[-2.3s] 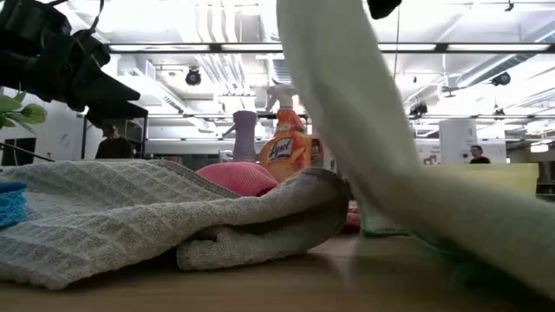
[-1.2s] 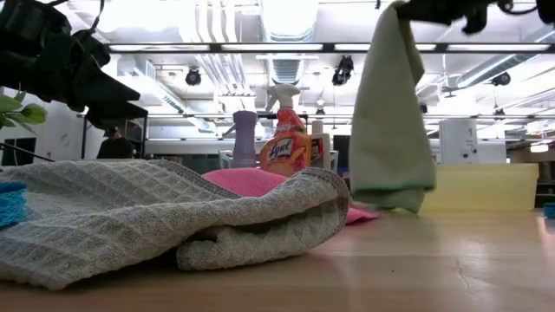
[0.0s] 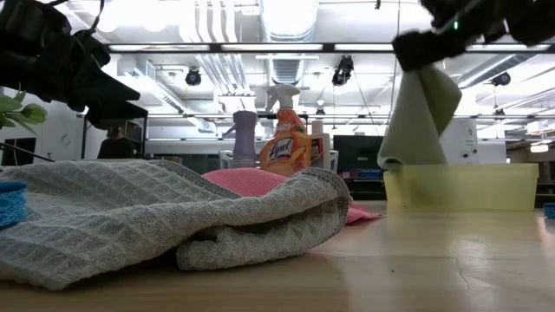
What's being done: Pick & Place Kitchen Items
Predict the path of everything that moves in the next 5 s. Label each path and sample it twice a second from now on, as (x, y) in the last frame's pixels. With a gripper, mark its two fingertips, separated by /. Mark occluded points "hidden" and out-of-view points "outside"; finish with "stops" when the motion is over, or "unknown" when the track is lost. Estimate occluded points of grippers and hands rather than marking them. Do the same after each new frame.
light green cloth: (420, 139) (420, 152) (416, 158) stops
pink cloth: (279, 198) (279, 198) (279, 198) (279, 198) (279, 198) (279, 198) (279, 198) (280, 197) (283, 197) (271, 162) (266, 84)
robot's right gripper: (417, 62)/(417, 62) (383, 105)/(383, 105) (390, 157)/(390, 157) (387, 147)/(389, 147) (383, 132)/(399, 132) (373, 107)/(381, 115) (313, 112)/(315, 121) (262, 174)/(262, 182) (260, 217)/(261, 217) (247, 178)/(247, 178) (266, 60)/(266, 60)

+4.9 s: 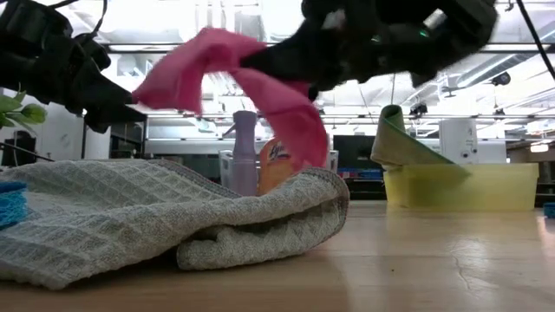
light green cloth: (416, 162) (416, 162) (416, 162) (419, 167) (432, 174) stops
pink cloth: (241, 87) (335, 77) (376, 84) (414, 95) (443, 143) (454, 159) (464, 170) (472, 175) stops
robot's right gripper: (240, 68)/(240, 68) (328, 49)/(328, 49) (360, 69)/(360, 69) (410, 76)/(410, 76) (432, 129)/(432, 129) (425, 136)/(442, 137) (402, 105)/(426, 107) (330, 93)/(335, 116) (231, 66)/(227, 121) (124, 193)/(150, 218) (143, 228)/(150, 230)

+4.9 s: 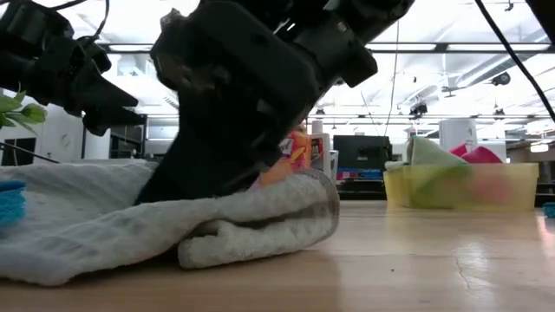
light green cloth: (435, 176) (435, 176) (435, 176) (435, 176) (435, 176) (435, 176) (440, 178) (445, 180) (448, 182) (450, 185) (453, 186)
grey waffle towel: (161, 219) (168, 215) (168, 147) (219, 102) (297, 106) (339, 101) (383, 109) (427, 116) (431, 129) (436, 142) (439, 153)
blue sponge: (8, 203) (18, 201) (22, 238) (23, 253) stops
robot's right gripper: (134, 228)/(145, 232) (157, 221)/(157, 221) (196, 95)/(196, 95) (253, 21)/(253, 21) (317, 41)/(317, 41) (351, 50)/(351, 50) (384, 47)/(384, 47) (423, 50)/(423, 50) (416, 52)/(416, 52) (429, 84)/(429, 84) (438, 132)/(438, 132)

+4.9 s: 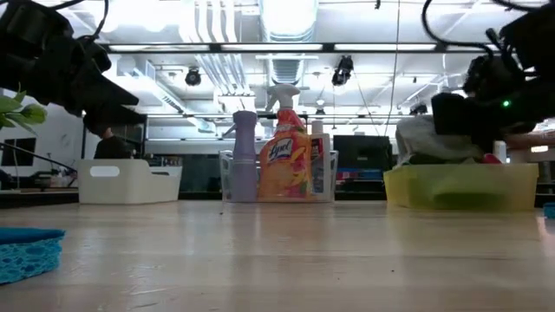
grey waffle towel: (440, 153) (436, 156) (430, 149) (417, 142) (407, 153) (419, 145) (420, 149) (412, 159) (405, 170) (401, 174) (400, 174)
robot's right gripper: (438, 128)/(438, 128) (431, 135)/(440, 136) (387, 102)/(412, 105) (342, 73)/(361, 78) (320, 112)/(340, 106) (396, 96)/(418, 83) (418, 72)/(439, 75) (413, 101)/(425, 101) (387, 161)/(388, 144) (372, 189)/(367, 163) (367, 187)/(365, 175)

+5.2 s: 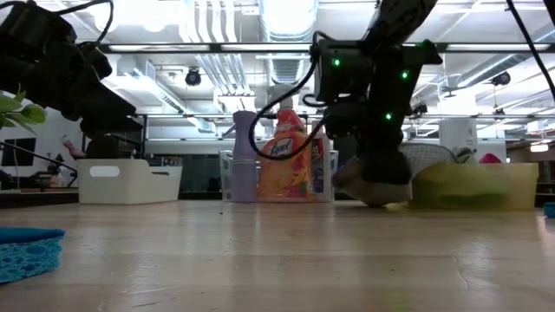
grey waffle towel: (400, 174) (414, 146) (435, 144) (440, 166) stops
robot's left gripper: (142, 128)/(134, 112) (142, 128)/(134, 113) (142, 128)/(134, 112) (142, 128)/(134, 112) (142, 128)/(134, 112) (142, 128)/(134, 112) (142, 128)/(134, 112) (141, 129)/(135, 111) (145, 120)/(142, 96) (152, 45)/(134, 17) (155, 64)/(139, 39)
robot's right gripper: (365, 177)/(364, 176) (378, 102)/(378, 102) (435, 97)/(435, 97) (445, 160)/(445, 160) (448, 172)/(449, 171) (437, 147)/(450, 140) (389, 105)/(401, 110) (330, 38)/(333, 56) (312, 65)/(314, 78) (317, 50)/(315, 66) (421, 116)/(413, 123)

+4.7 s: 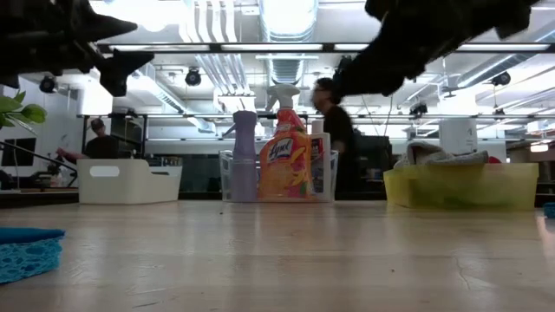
blue sponge: hidden hidden hidden hidden hidden (508, 211) (508, 211) (515, 211) (519, 213) (428, 136) (344, 71)
blue sponge: (552, 211) (552, 211) (552, 211) (552, 205) (536, 201) (496, 210) (480, 213) (477, 213) (478, 204) (480, 210) (481, 214)
robot's right gripper: (336, 78)/(332, 93) (483, 131)/(468, 135) outside outside outside (464, 194)/(441, 176) (423, 166)/(401, 166) (523, 204)/(488, 198) (503, 209)/(496, 208) (474, 156)/(474, 156) (355, 47)/(355, 47)

